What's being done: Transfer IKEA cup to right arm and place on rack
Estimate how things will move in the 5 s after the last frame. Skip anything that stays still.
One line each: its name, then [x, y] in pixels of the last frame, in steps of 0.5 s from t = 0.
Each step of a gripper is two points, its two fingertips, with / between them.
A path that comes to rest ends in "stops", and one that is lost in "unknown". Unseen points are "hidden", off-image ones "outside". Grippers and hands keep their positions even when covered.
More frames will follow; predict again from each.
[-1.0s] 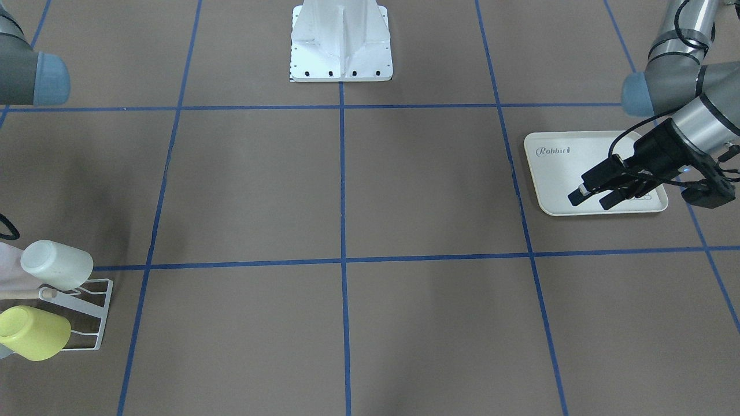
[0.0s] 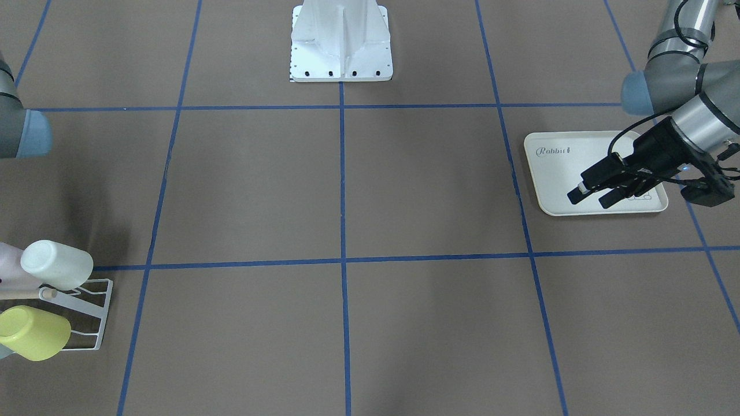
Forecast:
robot's left gripper: [599, 205]/[570, 200] [599, 205]/[570, 200] [599, 205]/[570, 200] [598, 204]/[570, 199] [598, 204]/[570, 199] [598, 204]/[570, 199] [599, 205]/[570, 199] [603, 205]/[574, 200] [621, 208]/[591, 202] [700, 215]/[661, 206] outside/[715, 185]

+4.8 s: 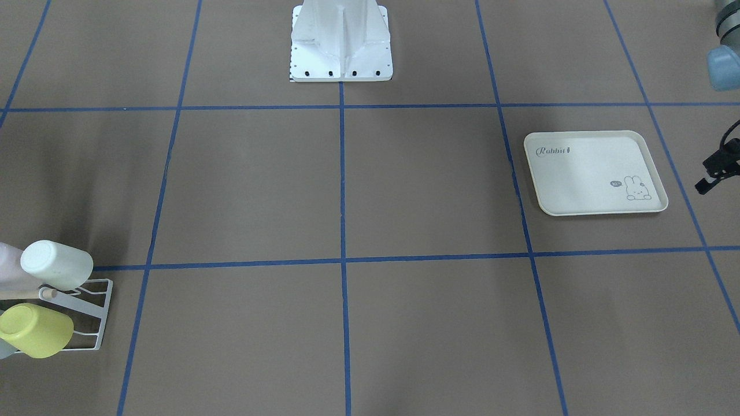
robot's left gripper: [738, 200]/[696, 192] outside outside outside outside outside stops

